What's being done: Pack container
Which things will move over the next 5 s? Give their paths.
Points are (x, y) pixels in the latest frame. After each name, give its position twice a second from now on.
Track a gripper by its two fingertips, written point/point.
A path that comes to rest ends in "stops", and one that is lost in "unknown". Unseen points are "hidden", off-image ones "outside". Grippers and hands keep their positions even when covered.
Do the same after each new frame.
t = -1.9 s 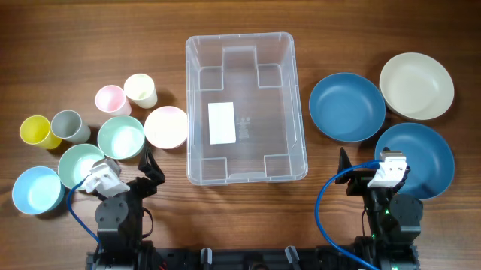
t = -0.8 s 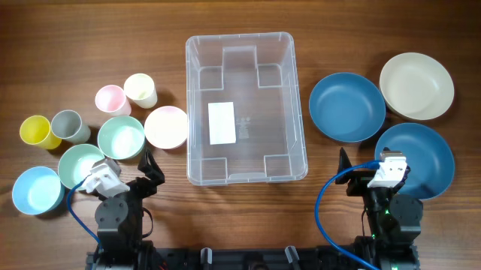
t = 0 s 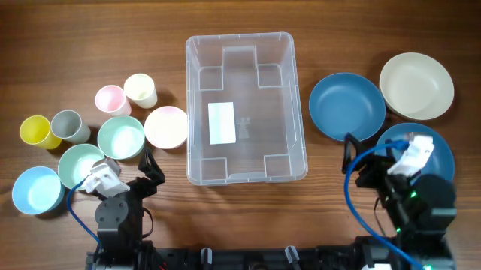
dark blue plate: (415, 161) (415, 161) (415, 161) (414, 162) (412, 164) (408, 162) (404, 128) (334, 81) (240, 72) (234, 81) (238, 102)
robot's right gripper: (349, 139)/(384, 146) (375, 137)/(398, 169) (412, 120)/(437, 156) (417, 167)/(433, 205) (405, 187)/(411, 207) (406, 207)/(406, 207) (430, 171)/(430, 171) (361, 86)/(361, 86) (282, 67)/(282, 67) (265, 63)/(273, 62) (316, 47)/(338, 53)

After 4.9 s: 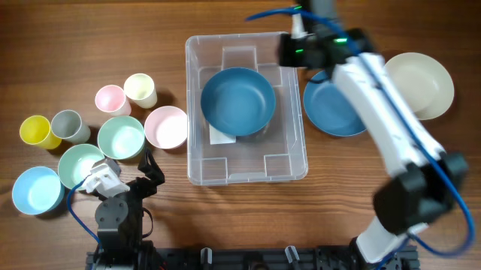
cream plate: (416, 86) (416, 86) (416, 86) (438, 58) (398, 48) (236, 74) (234, 102) stops
dark blue plate: (341, 102) (341, 102) (341, 102) (341, 102) (341, 102) (341, 102) (341, 102) (341, 102) (343, 103) (362, 85) (315, 79)
robot's right gripper: (286, 52)/(305, 54) (442, 79)/(457, 103) (427, 106)/(438, 125) (432, 120)/(432, 120) (424, 39)/(424, 40) (279, 79)/(280, 79) (266, 78)/(285, 78) (380, 77)/(408, 96) (368, 115)/(382, 126) (381, 126)/(381, 126) (361, 75)/(361, 75)

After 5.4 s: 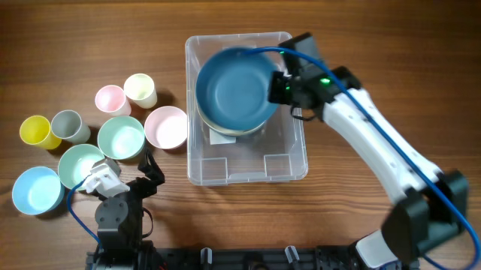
dark blue plate: (238, 89) (239, 100) stops
light blue bowl: (38, 191) (38, 191) (38, 191) (38, 191) (38, 191) (38, 191) (39, 190) (39, 189) (51, 162) (86, 103) (210, 89)
robot's left gripper: (112, 164)/(146, 149) (112, 164)/(145, 149) (112, 164)/(146, 149) (116, 162)/(149, 149) (74, 166)/(112, 140) (88, 165)/(116, 133) (40, 228)/(31, 188) (43, 217)/(39, 196) (44, 215)/(44, 215) (35, 157)/(35, 157) (209, 102)/(209, 102)
robot's right gripper: (276, 92)/(282, 93) (277, 84)/(299, 87) (413, 65)/(441, 98) (432, 70)/(452, 108) stops

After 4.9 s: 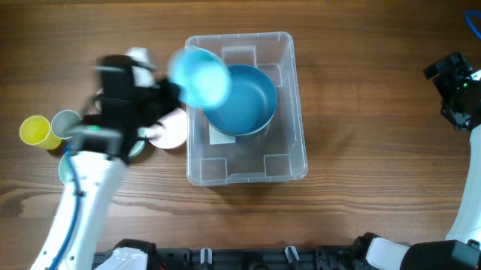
light blue bowl: (199, 78) (254, 132) (269, 151) (269, 151) (269, 151) (269, 151) (269, 151) (269, 151) hidden hidden hidden
mint green bowl: (83, 167) (83, 167) (83, 167) (83, 167) (83, 167) (85, 169) (90, 146) (122, 112) (189, 130) (256, 148) (269, 151)
robot's left gripper: (187, 91)/(187, 91) (238, 135)/(238, 135) (237, 141)/(256, 145) (84, 132)/(111, 105) (59, 200)/(60, 175) (85, 193)/(85, 189) (67, 183)/(67, 183) (176, 104)/(176, 104) (245, 145)/(247, 145) (200, 119)/(227, 117) (78, 157)/(93, 133)

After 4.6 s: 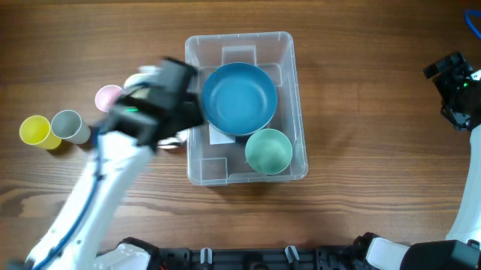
mint green bowl: hidden hidden (141, 133) (188, 124) (236, 115) (268, 148) stops
pale pink bowl: (166, 127) (166, 127) (166, 127) hidden hidden (166, 127) (166, 127) (167, 130) (166, 140) (202, 136) (266, 142)
robot's left gripper: (158, 120)/(188, 109) (85, 161)/(99, 138) (112, 163)/(112, 162) (98, 154)/(98, 154) (212, 117)/(212, 117) (246, 141)/(254, 143) (149, 132)/(174, 121) (138, 146)/(154, 135) (151, 153)/(151, 153) (151, 102)/(151, 102) (247, 139)/(247, 139)

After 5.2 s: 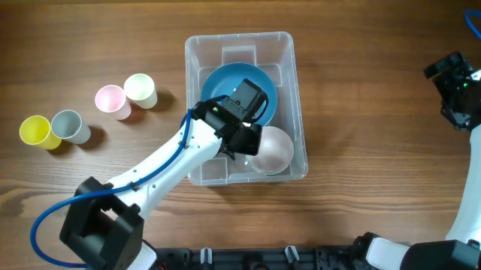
yellow cup: (40, 132) (40, 132) (40, 132) (41, 132) (14, 131) (183, 94) (212, 126) (225, 145) (219, 146) stops
grey cup: (71, 127) (71, 127) (71, 127) (71, 127) (72, 127) hidden hidden (72, 127) (72, 127) (73, 128) (77, 114)
robot's left gripper: (240, 141)/(256, 144) (131, 114)/(158, 100) (9, 172)/(12, 147) (36, 145)/(37, 141) (7, 147)/(7, 147) (172, 103)/(172, 103) (212, 141)/(212, 141) (205, 143)/(218, 144) (64, 122)/(92, 98) (65, 151)/(77, 130) (72, 138)/(72, 138)

